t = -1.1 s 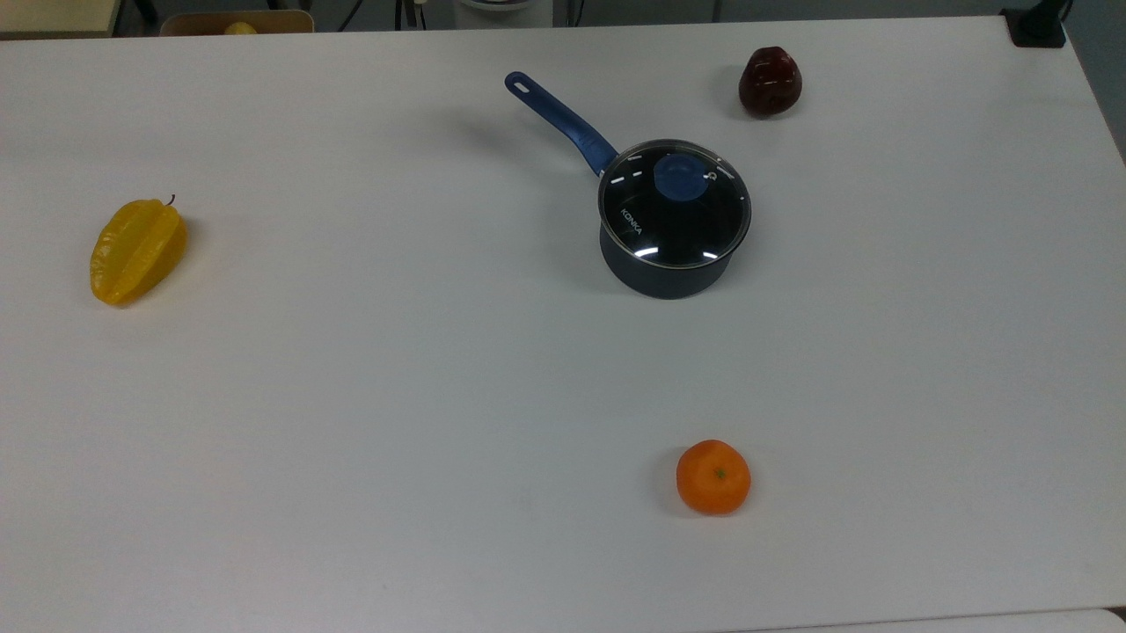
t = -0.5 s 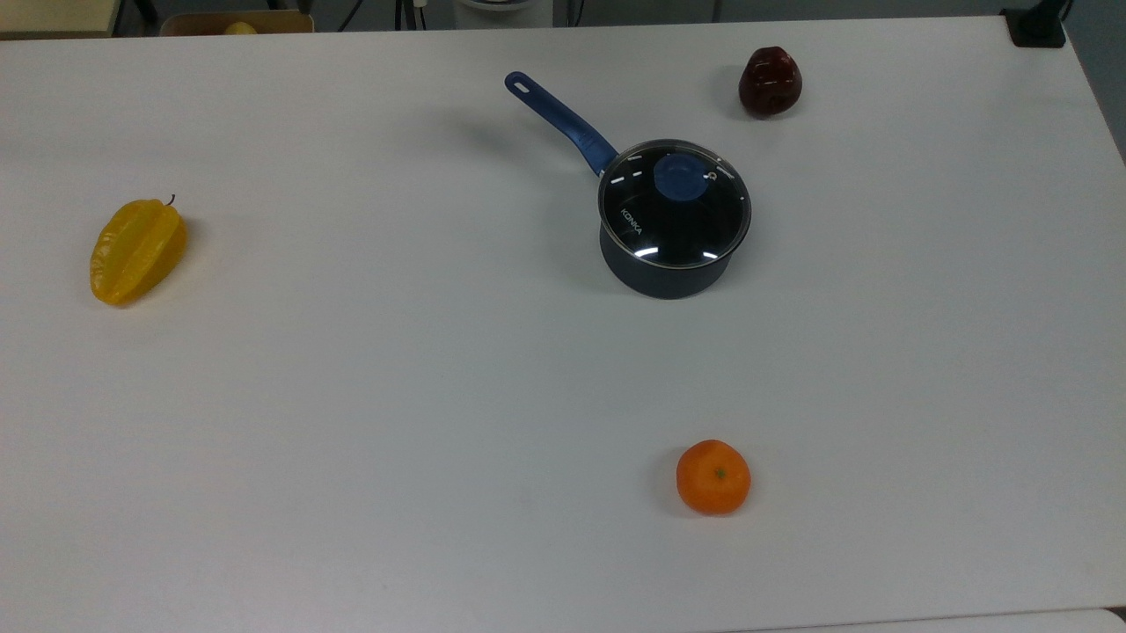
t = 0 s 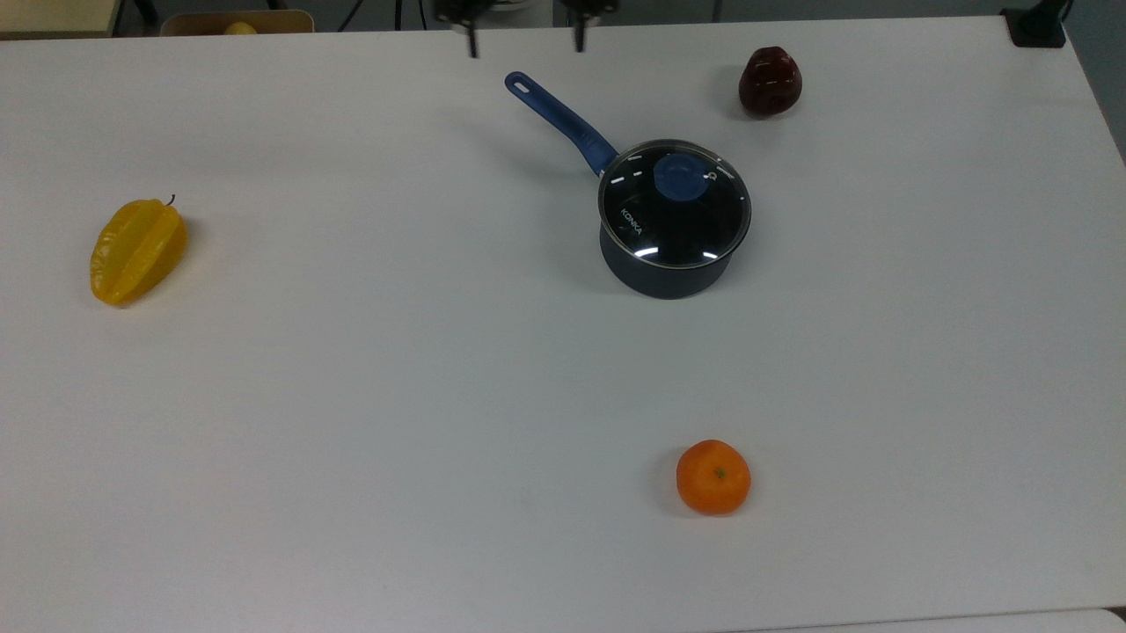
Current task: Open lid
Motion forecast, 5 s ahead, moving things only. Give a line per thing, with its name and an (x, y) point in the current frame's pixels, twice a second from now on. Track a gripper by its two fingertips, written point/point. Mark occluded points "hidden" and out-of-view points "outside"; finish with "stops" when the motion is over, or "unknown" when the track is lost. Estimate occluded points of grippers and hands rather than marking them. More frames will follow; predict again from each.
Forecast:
glass lid with blue knob: (674, 202) (674, 202) (674, 202) (674, 202) (674, 202) (674, 200) (664, 178) (544, 192) (436, 203) (398, 265) (410, 298)
gripper: (479, 52)/(574, 47) (598, 106)/(682, 89) (639, 151)/(721, 142) (632, 179)/(711, 177) (650, 180)/(712, 178) (657, 182)/(707, 180) (648, 150)/(701, 149) (519, 160)/(575, 169) (409, 173)/(462, 186) (371, 235)/(420, 249) (386, 274)/(431, 287)

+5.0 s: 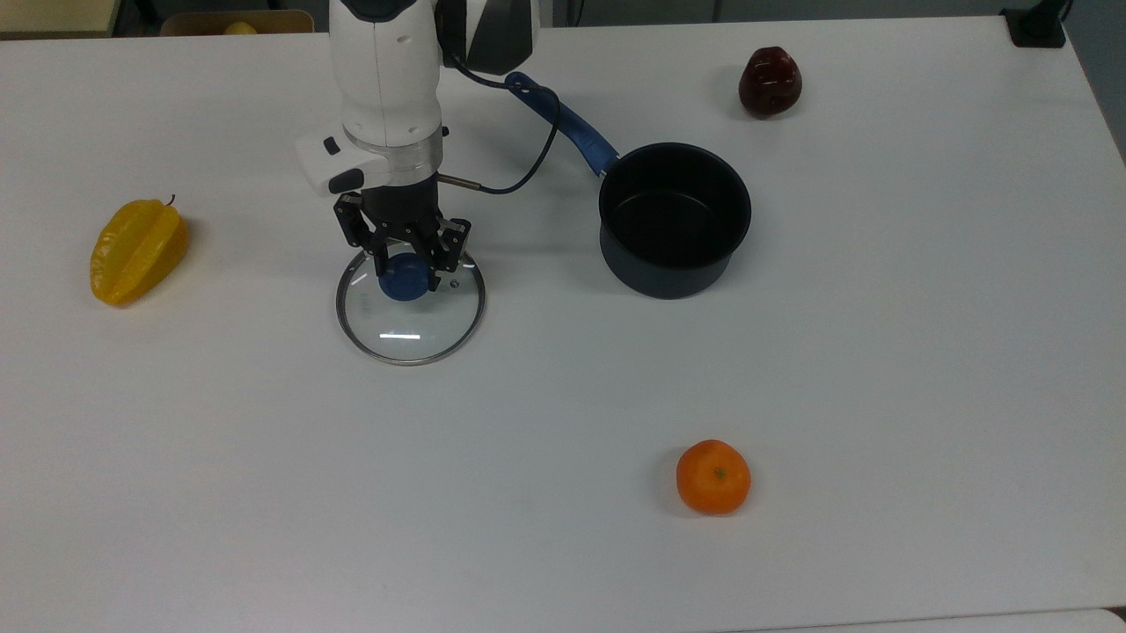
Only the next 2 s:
gripper: (385, 275)/(431, 287) (377, 272)/(439, 289) (354, 225)/(432, 245) (399, 65)/(490, 78) outside

